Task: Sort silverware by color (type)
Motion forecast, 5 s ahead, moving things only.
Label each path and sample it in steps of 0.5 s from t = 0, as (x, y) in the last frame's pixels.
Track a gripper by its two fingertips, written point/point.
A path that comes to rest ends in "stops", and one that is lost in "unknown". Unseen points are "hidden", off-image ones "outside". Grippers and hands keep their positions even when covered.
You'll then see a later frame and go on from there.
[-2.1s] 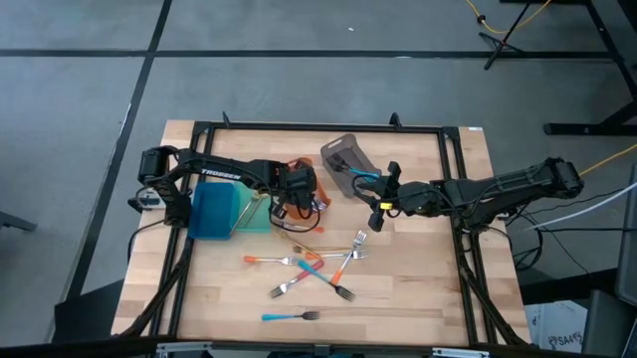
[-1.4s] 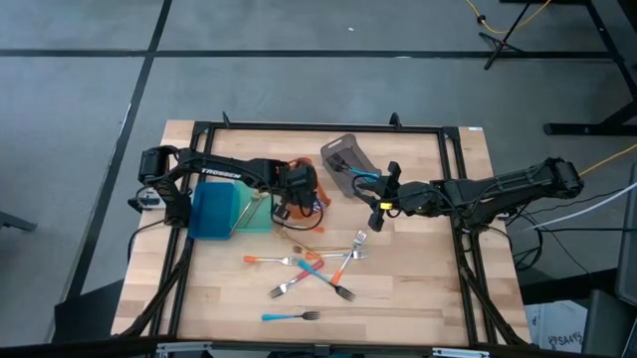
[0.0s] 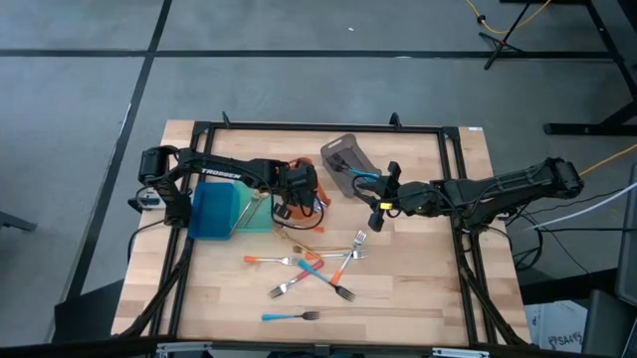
robot's left gripper: (306, 190)/(303, 195) (312, 187)/(309, 193) (323, 185)/(321, 192) (312, 218)/(311, 225) (298, 242)/(298, 249) (277, 253)/(277, 260) (274, 256)/(275, 263) (275, 257)/(276, 263) (275, 258)/(275, 261) (276, 261)/(276, 261) (280, 267)/(280, 267)

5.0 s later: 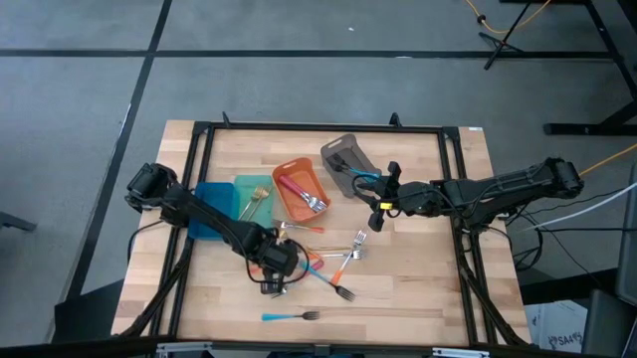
orange-handled silver fork: (276, 262) hidden hidden (217, 217) (213, 218) (212, 213) stops
robot's left gripper: (280, 267)/(280, 267) (279, 257)/(279, 257) (252, 221)/(252, 222) (220, 207)/(220, 207) (221, 211)/(221, 211) (219, 204)/(219, 204) (217, 203)/(217, 203) stops

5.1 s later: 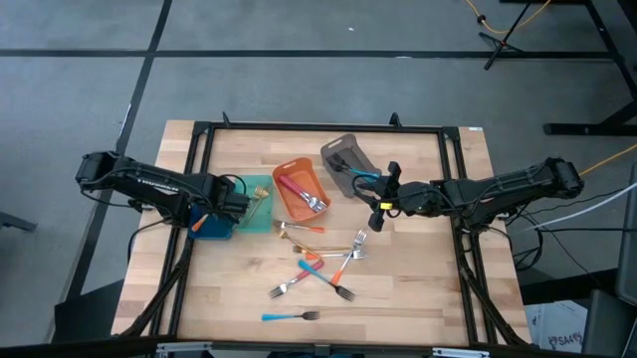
robot's left gripper: (214, 206)/(215, 207) (214, 206)/(215, 207) (215, 205)/(216, 206) (215, 206)/(217, 207) (228, 204)/(230, 205) (274, 215)/(275, 217) (313, 235)/(312, 243) (320, 259)/(319, 268) (322, 272)/(318, 280) (325, 276)/(321, 284) (323, 278)/(321, 282)

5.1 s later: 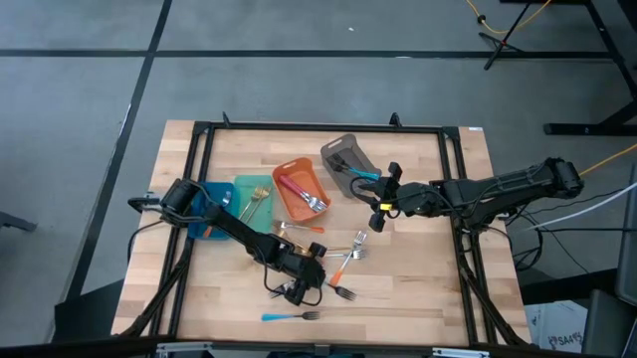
blue-handled black fork: (327, 281) (328, 280) (334, 236) (339, 192) (345, 175) (351, 166) (354, 164) (353, 166) (355, 166) (360, 165) (364, 164)
robot's left gripper: (323, 279)/(322, 282) (324, 278)/(324, 279) (332, 249)/(332, 250) (338, 191)/(339, 192) (345, 159)/(346, 160) (349, 160)/(350, 161) (353, 166)/(353, 167) (353, 168)/(354, 169) (352, 167)/(354, 170) (348, 163)/(351, 167) (348, 170)/(353, 175)
robot's right gripper: (356, 194)/(358, 188) (356, 194)/(358, 188) (370, 183)/(373, 177) (386, 169)/(389, 163) (368, 175)/(371, 169) (358, 167)/(362, 161) (354, 161)/(358, 156) (351, 164)/(354, 161) stops

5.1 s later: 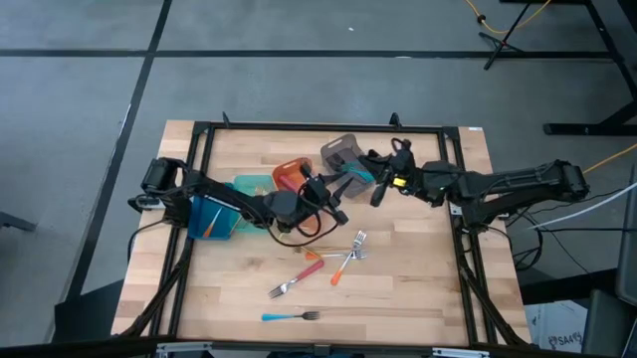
blue-handled black fork: (365, 164) (363, 164) (361, 163) (360, 166) (360, 169) (359, 151) (359, 151) (359, 147) (350, 159) (349, 163) (350, 164)
robot's left gripper: (347, 172)/(352, 177) (346, 183)/(349, 189) (341, 191)/(344, 197) (341, 192)/(344, 198) (341, 192)/(344, 198) (341, 192)/(344, 198) (341, 192)/(344, 198) (340, 192)/(343, 198) (340, 190)/(343, 196) (340, 190)/(343, 196) (335, 182)/(338, 189)
robot's right gripper: (359, 158)/(359, 158) (375, 143)/(375, 143) (362, 149)/(362, 149) (355, 166)/(355, 166) (355, 169)/(355, 169) (351, 145)/(351, 145) (353, 147)/(353, 147) (353, 145)/(353, 145) (359, 150)/(359, 150) (350, 152)/(350, 152) (347, 150)/(347, 150)

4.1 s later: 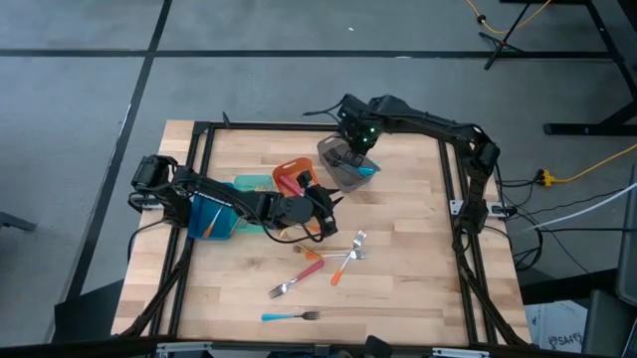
robot's left gripper: (340, 190)/(343, 196) (340, 190)/(343, 196) (330, 178)/(333, 185) (312, 177)/(315, 183) (311, 177)/(314, 183) (311, 177)/(314, 183) (313, 181)/(315, 188) (314, 202)/(315, 208) (312, 224)/(313, 230) (319, 235)/(320, 243) (315, 246)/(317, 256)
robot's right gripper: (355, 152)/(355, 152) (350, 152)/(350, 152) (348, 151)/(348, 151) (349, 163)/(349, 163) (349, 165)/(349, 165) (348, 165)/(349, 163) (344, 165)/(347, 160) (345, 165)/(347, 160) (345, 165)/(348, 160) (354, 150)/(357, 144) (376, 149)/(378, 142)

